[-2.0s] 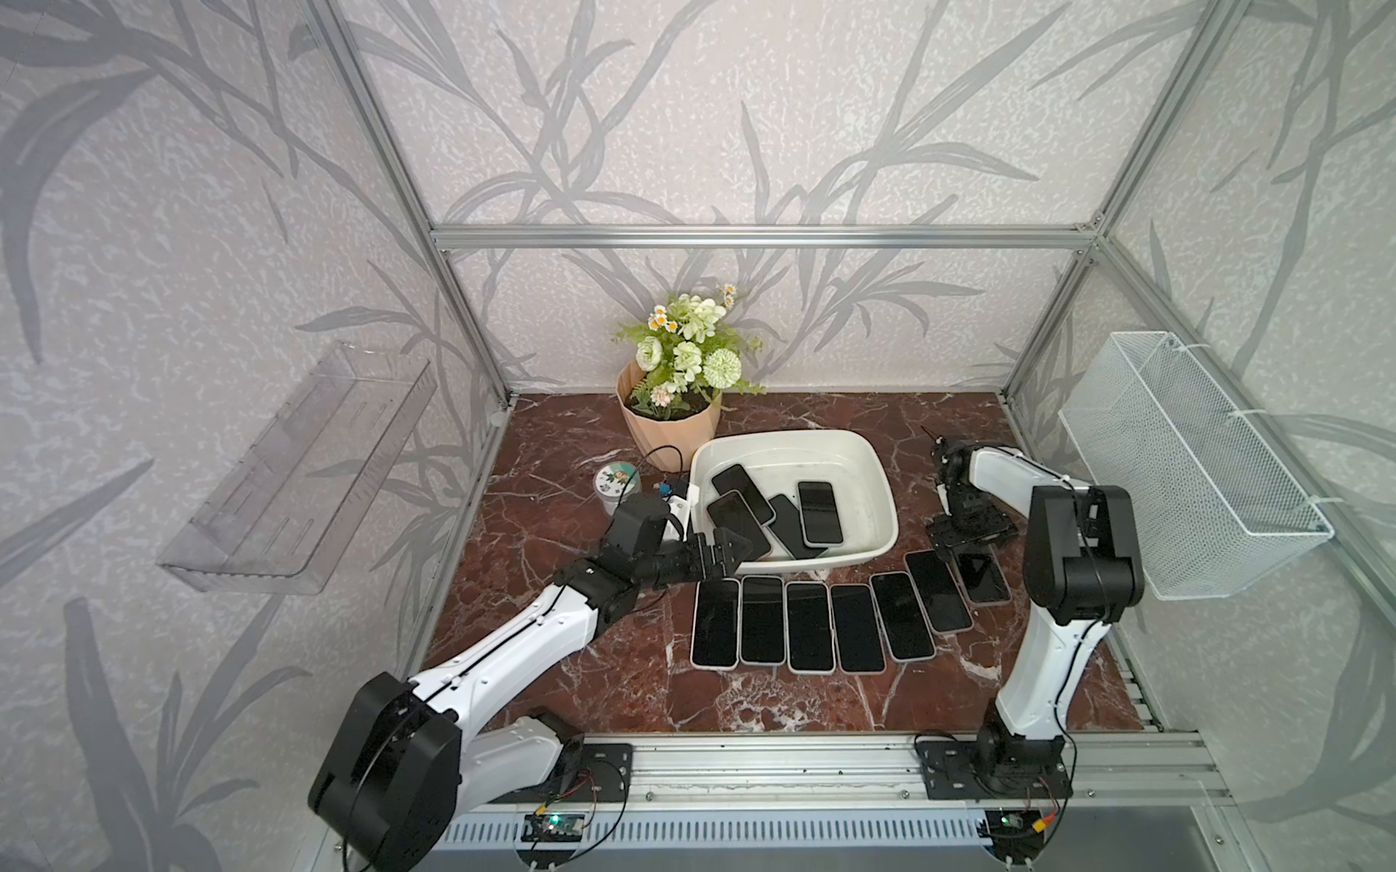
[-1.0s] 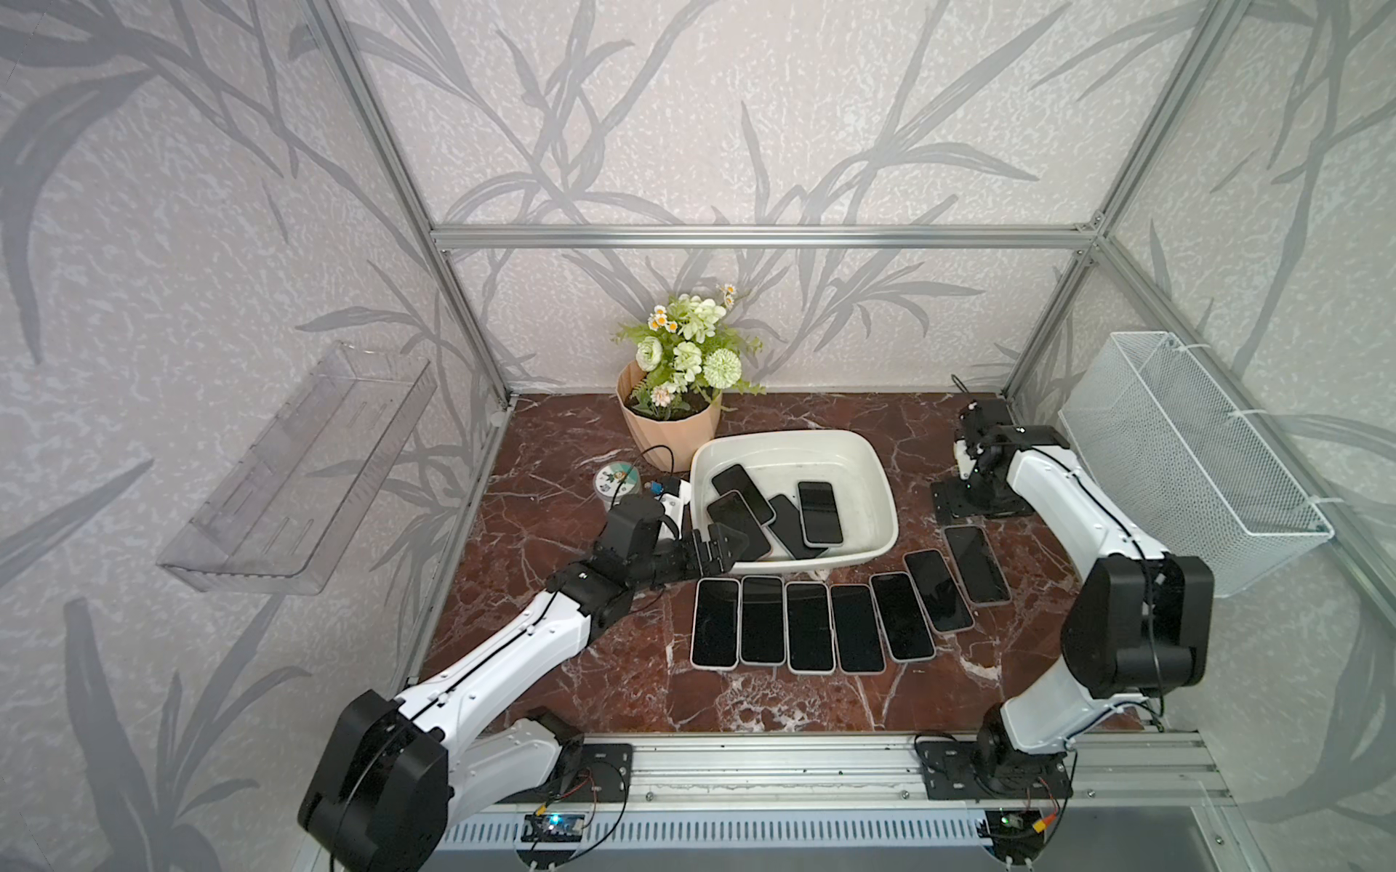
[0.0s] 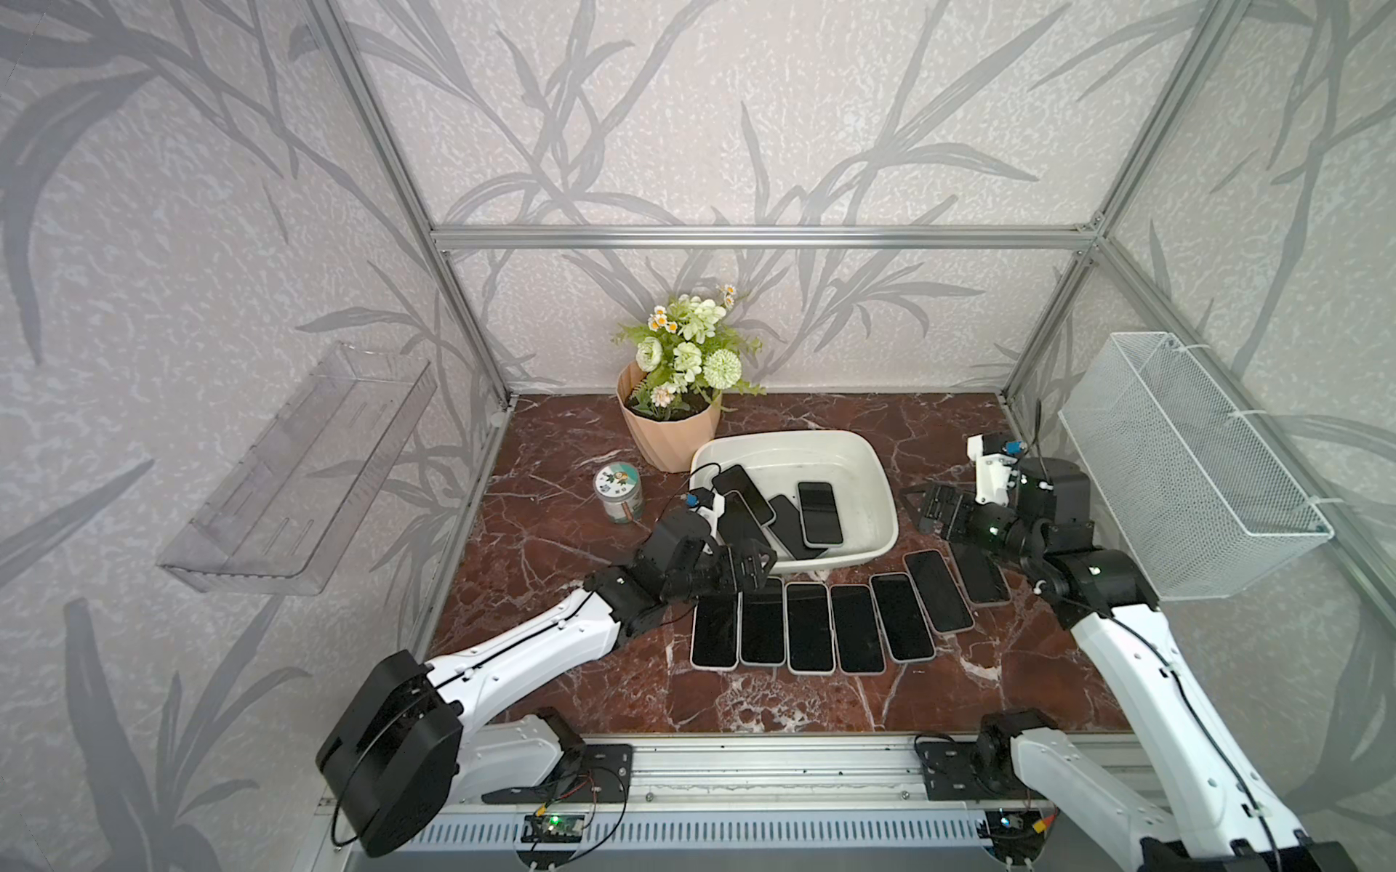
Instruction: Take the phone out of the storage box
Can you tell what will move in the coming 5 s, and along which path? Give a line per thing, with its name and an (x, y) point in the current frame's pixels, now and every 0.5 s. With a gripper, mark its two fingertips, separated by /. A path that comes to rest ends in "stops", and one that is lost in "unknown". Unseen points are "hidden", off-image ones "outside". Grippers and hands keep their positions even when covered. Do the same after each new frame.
black phone with silver edge: (820, 512) (820, 512) (820, 512) (820, 512) (820, 512) (821, 512) (822, 513) (822, 514) (818, 491) (800, 520) (782, 540)
robot's left gripper: (728, 560)/(775, 556) (725, 559)/(773, 557) (705, 556)/(756, 558) (695, 562)/(745, 567) (692, 566)/(743, 570) (690, 567)/(741, 571) (689, 568)/(740, 572) (690, 567)/(741, 571) (714, 568)/(765, 576) (748, 545)/(796, 554) (768, 549)/(786, 551)
robot's right gripper: (899, 492)/(945, 502) (815, 520)/(863, 518) (798, 502)/(846, 497) (796, 507)/(844, 500) (796, 494)/(844, 491) (796, 501)/(841, 497) (799, 500)/(837, 497) (800, 493)/(838, 492) (799, 459)/(836, 467) (767, 498)/(805, 502) (756, 516)/(794, 517)

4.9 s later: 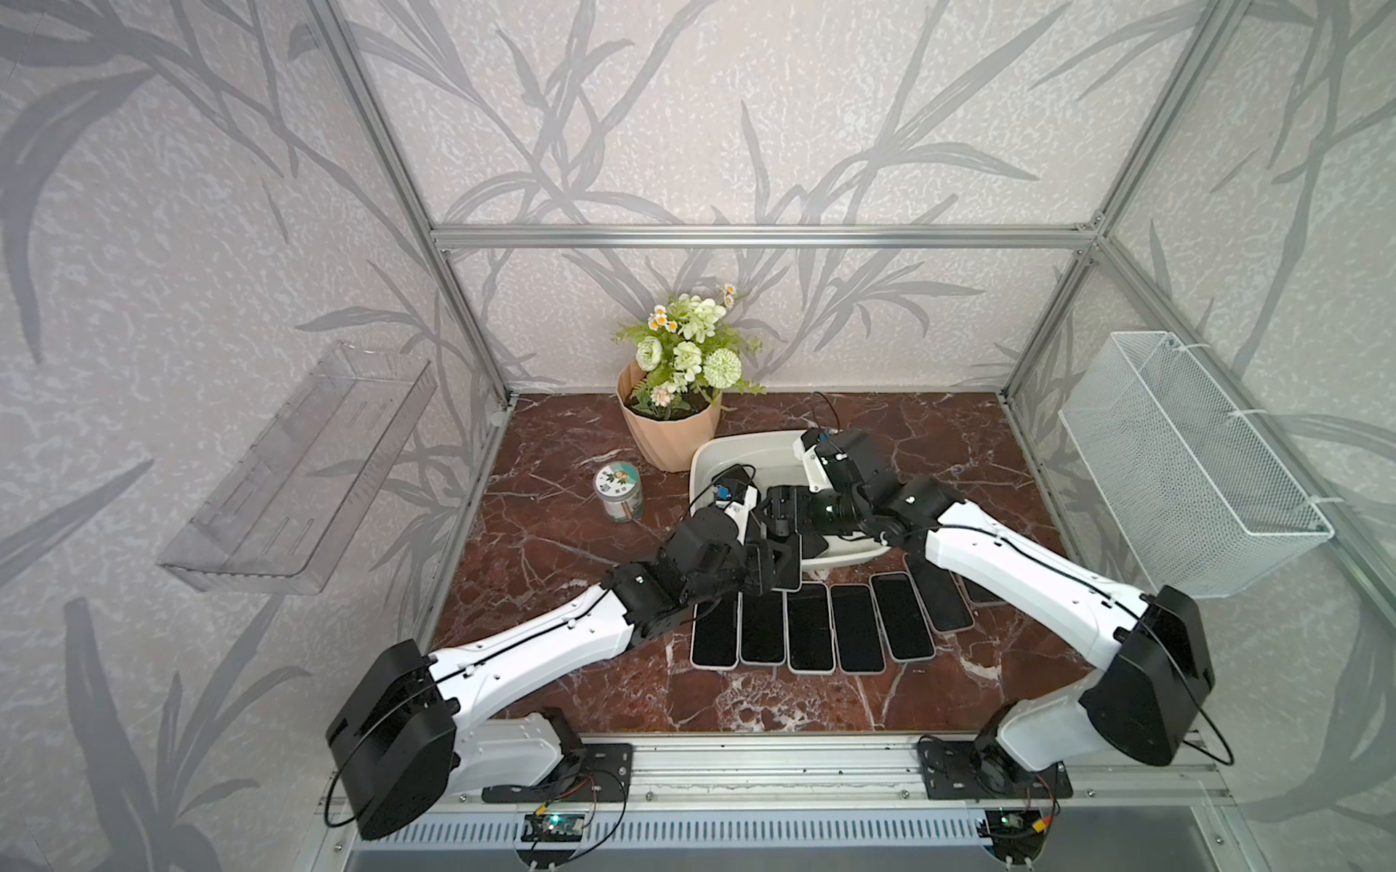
black phone with silver edge: (783, 538) (779, 545) (768, 554) (718, 567) (667, 580) (637, 591) (623, 596) (638, 592) (658, 594) (669, 602) (672, 604)
robot's left gripper: (765, 548)/(789, 551) (775, 553)/(782, 554) (764, 560)/(772, 560) (718, 566)/(726, 567) (665, 585)/(673, 584) (633, 600)/(642, 599) (619, 605)/(627, 602) (635, 600)/(641, 597) (653, 594)/(659, 591) (670, 608)/(676, 605) (662, 610)/(680, 604)
robot's right gripper: (757, 512)/(796, 513) (756, 521)/(794, 522) (752, 523)/(798, 523) (768, 532)/(811, 527) (769, 544)/(810, 536) (772, 545)/(811, 534) (786, 540)/(821, 537) (786, 534)/(817, 536) (787, 530)/(818, 533) (798, 526)/(829, 529) (801, 540)/(835, 546)

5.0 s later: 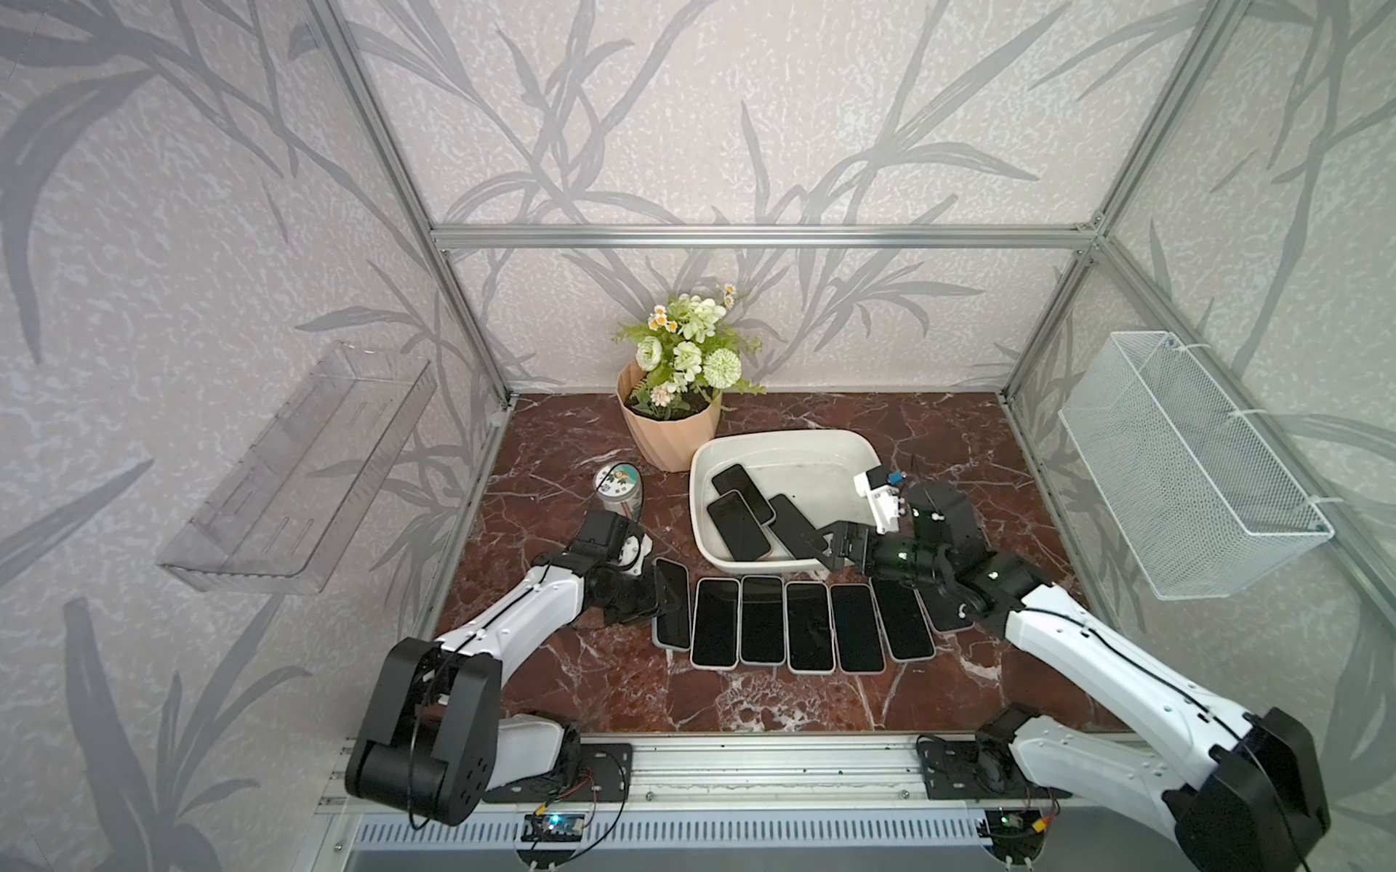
black phone with pink edge: (739, 525) (739, 525) (739, 525) (739, 525) (739, 525) (740, 525) (745, 525) (756, 521) (757, 520) (766, 515) (778, 511)
dark grey phone: (794, 525) (794, 525) (794, 525) (794, 525) (794, 525) (794, 525) (797, 525) (809, 523) (811, 522) (817, 518) (823, 513)
robot's left gripper: (662, 610)/(680, 604) (648, 605)/(676, 596) (643, 589)/(676, 578) (635, 569)/(672, 557) stops
robot's right gripper: (801, 540)/(835, 546) (800, 554)/(839, 557) (764, 513)/(809, 509) (723, 529)/(767, 505) (718, 542)/(759, 513) (718, 546)/(757, 517) (731, 539)/(770, 509) (742, 542)/(780, 511) (736, 540)/(772, 508) (748, 527)/(781, 502) (759, 520)/(799, 498)

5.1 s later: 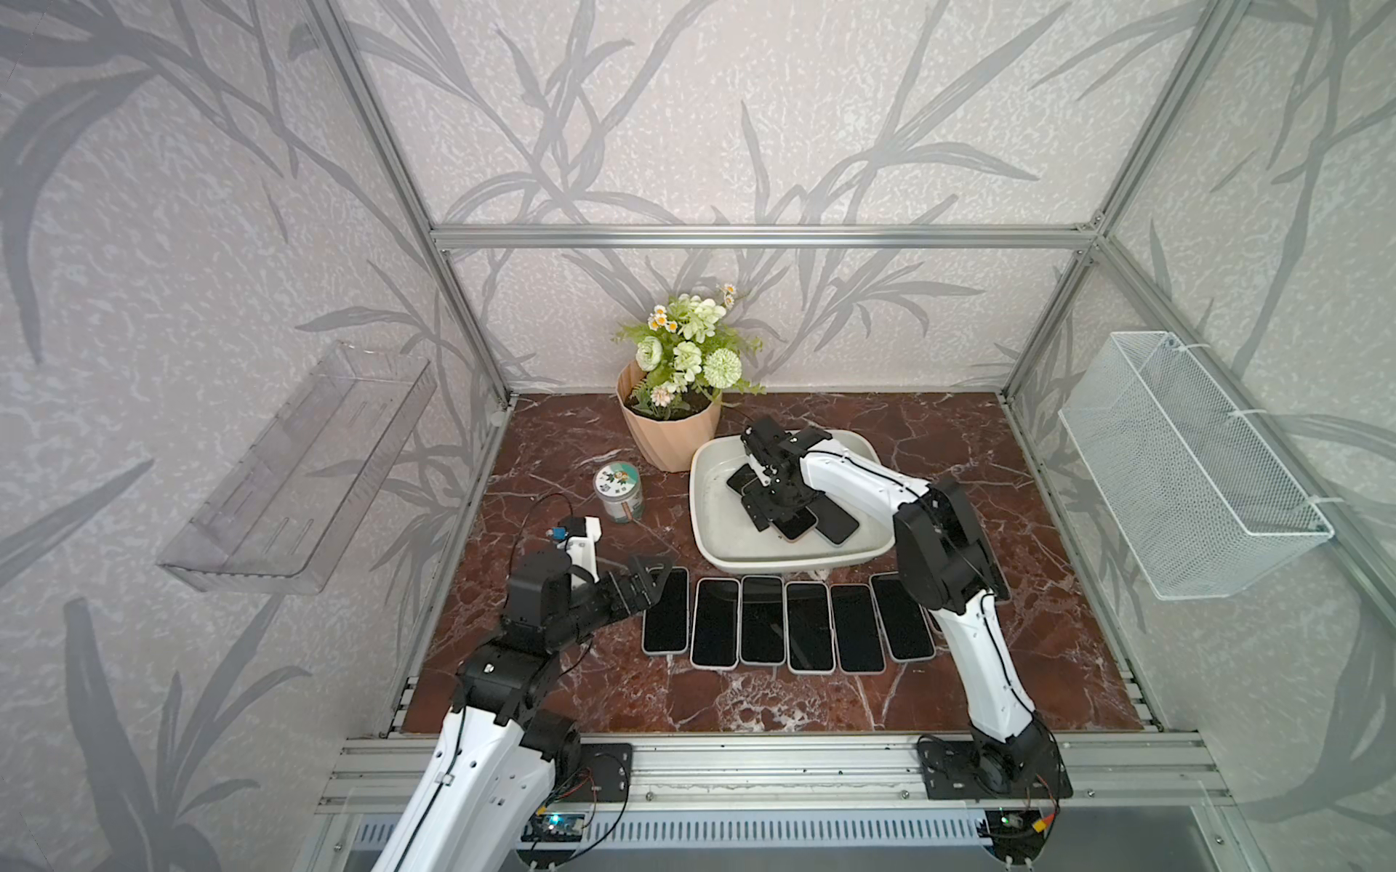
black phone with pink edge: (781, 510) (783, 508) (790, 497) (827, 462) (938, 449) (936, 471) (914, 484) (914, 493) stops
robot's left gripper: (630, 579)/(671, 562) (630, 579)/(671, 562) (635, 577)/(674, 559) (665, 571)/(701, 555) (681, 563)/(718, 549) (674, 563)/(713, 552) (660, 556)/(700, 550) (658, 559)/(700, 552) (658, 562)/(700, 555) (658, 567)/(700, 557) (675, 564)/(709, 548)
robot's right gripper: (758, 520)/(799, 499) (763, 512)/(799, 497) (768, 499)/(805, 491) (809, 453)/(842, 464) (916, 438)/(953, 456) (912, 462)/(952, 476) (891, 483)/(930, 490) (893, 493)/(932, 498) (888, 496)/(928, 501) (884, 502)/(929, 511) (889, 469)/(937, 484)

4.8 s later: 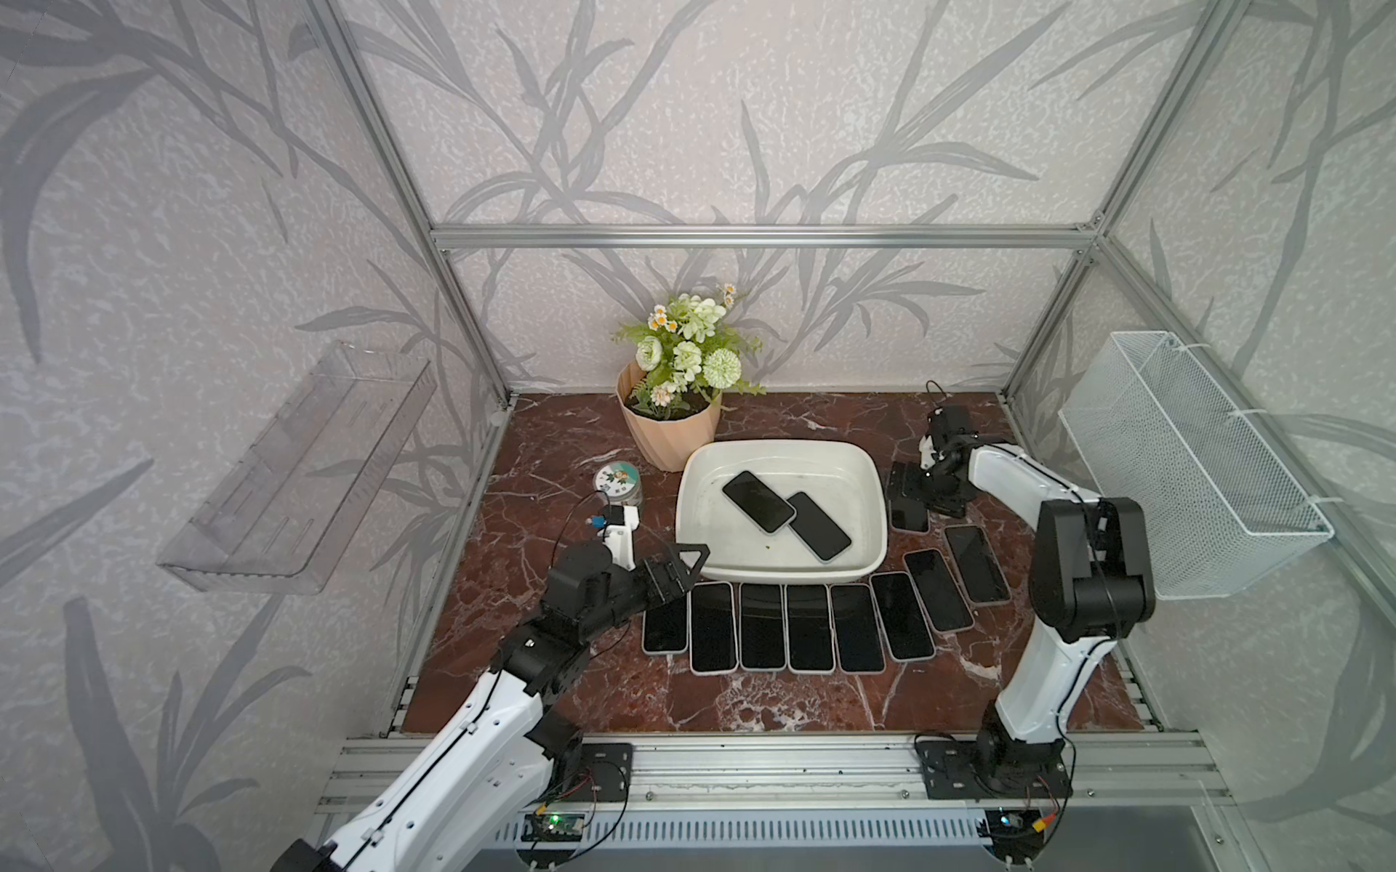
black phone with silver edge: (757, 501) (757, 501) (757, 501) (757, 501) (757, 501) (757, 501) (757, 504) (762, 507) (782, 487) (840, 473) (904, 495)
robot's right gripper: (884, 494)/(930, 508) (899, 459)/(949, 475) (805, 466)/(851, 454) (754, 502)/(794, 476) (742, 512)/(778, 485) (740, 523)/(775, 497) (747, 524)/(777, 501) (750, 525)/(781, 507) (764, 499)/(793, 507) (824, 480)/(848, 492) (896, 504)/(934, 518)

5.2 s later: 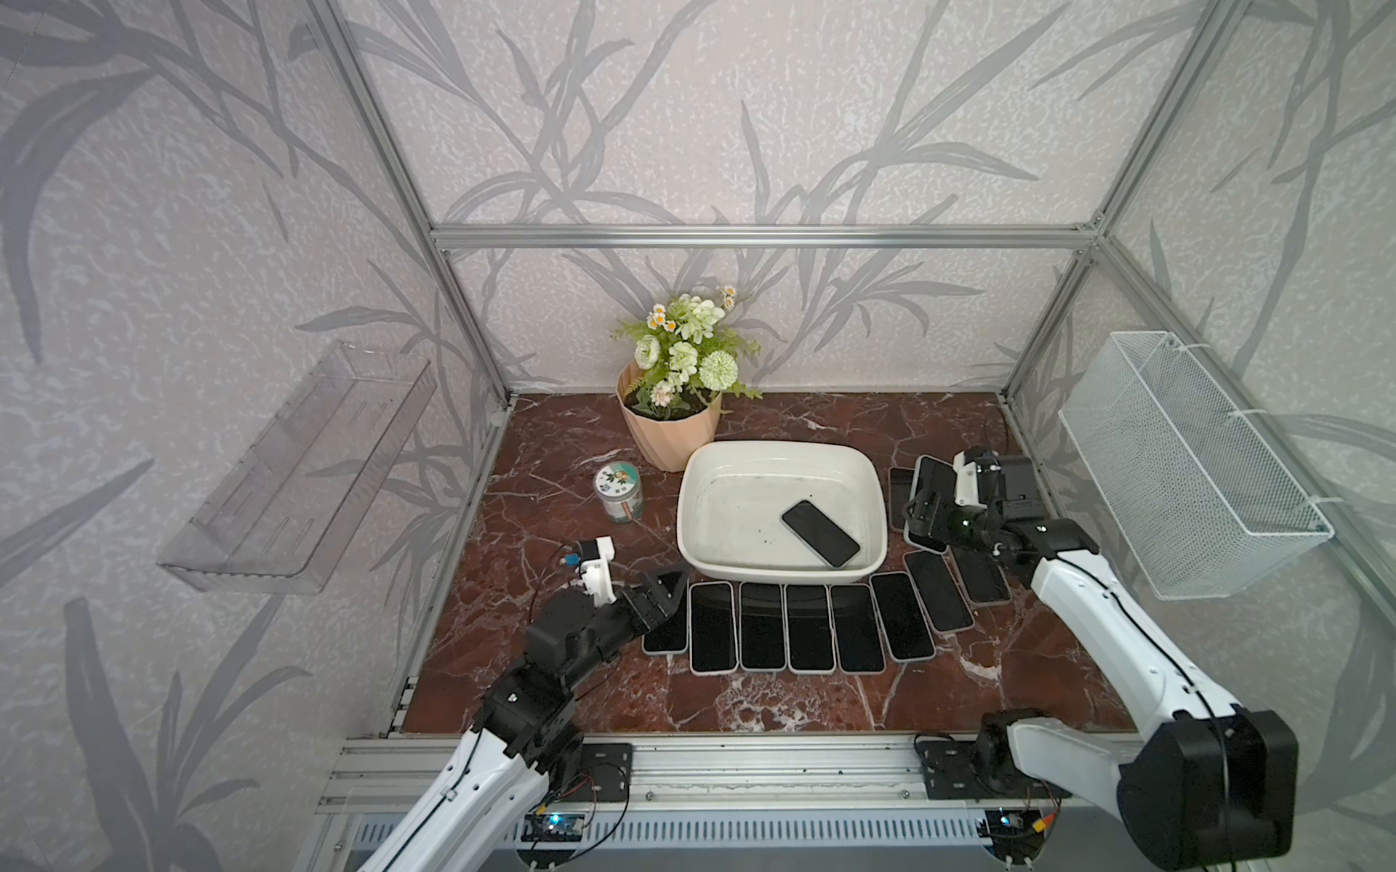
black phone with silver edge: (929, 504) (943, 476) (962, 435) (960, 469) (959, 479) stops
robot's left gripper: (660, 586)/(689, 567) (685, 562)/(723, 550) (695, 555)/(734, 548) (694, 559)/(733, 553) (687, 564)/(726, 559) (684, 567)/(724, 562) (681, 567)/(722, 561) (697, 555)/(739, 549) (685, 559)/(727, 555) (683, 557)/(726, 561) (692, 555)/(733, 567)
robot's right gripper: (905, 509)/(945, 523) (919, 475)/(960, 489) (942, 435)/(983, 448) (938, 475)/(980, 480) (938, 490)/(978, 493) (936, 491)/(978, 495) (936, 478)/(982, 486) (846, 421)/(896, 416) (796, 506)/(839, 482) (793, 528)/(829, 500) (788, 536)/(823, 509)

